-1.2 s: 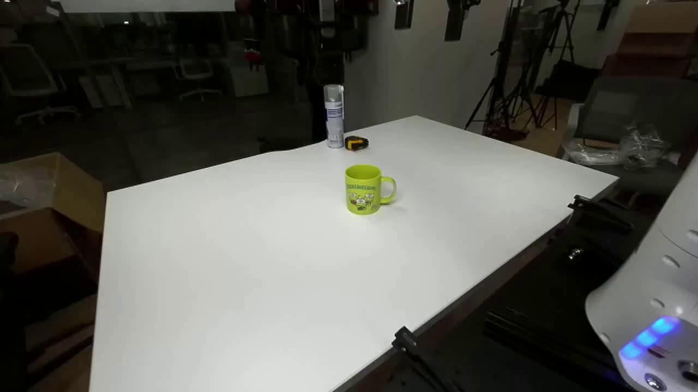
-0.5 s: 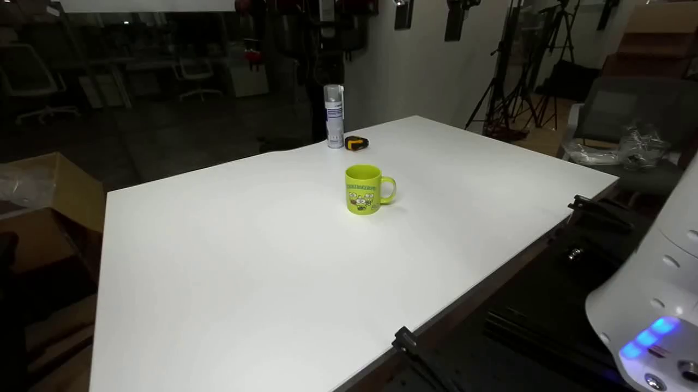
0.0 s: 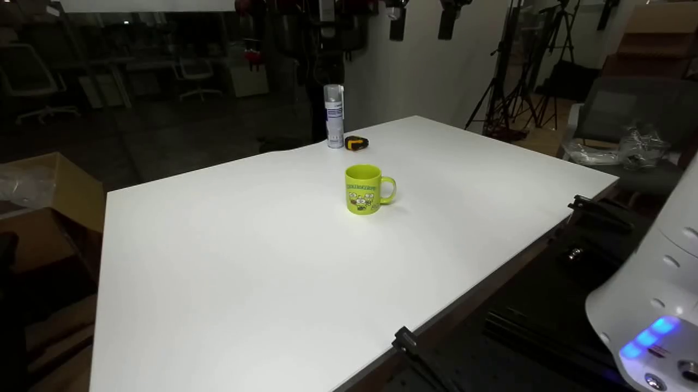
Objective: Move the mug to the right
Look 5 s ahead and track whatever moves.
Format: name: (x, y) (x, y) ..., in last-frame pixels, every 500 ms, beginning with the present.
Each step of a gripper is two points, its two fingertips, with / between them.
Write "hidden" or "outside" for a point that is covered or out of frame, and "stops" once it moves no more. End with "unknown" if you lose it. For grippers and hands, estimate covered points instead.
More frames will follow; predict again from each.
gripper: (441, 41)/(397, 42) (456, 84)/(415, 93) (454, 91)/(414, 100) (442, 117)/(409, 124) (423, 139)/(393, 146) (414, 156)/(387, 165) (401, 164)/(376, 174) (399, 162)/(374, 172) (385, 157)/(361, 168) (374, 171)/(354, 177) (367, 175)/(360, 177)

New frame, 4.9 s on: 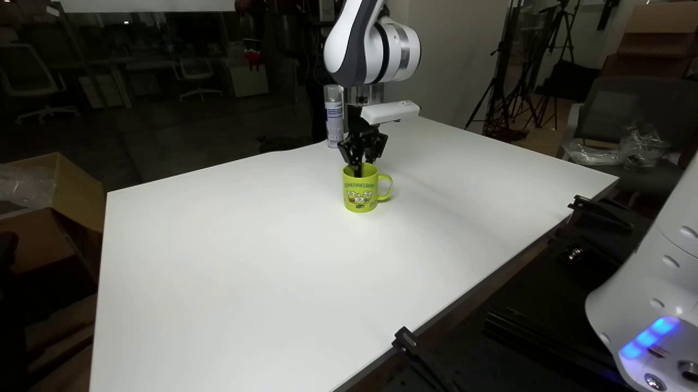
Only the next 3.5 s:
lime green mug: (363, 187) (354, 186) (354, 184) (367, 175) (383, 167) stops
gripper: (368, 174)/(358, 177) (365, 177)/(363, 177) (366, 176)/(363, 177) (387, 163)/(384, 164) (400, 164)/(397, 164) (399, 163)/(396, 163) (401, 161)/(392, 159) (407, 147)/(381, 142)

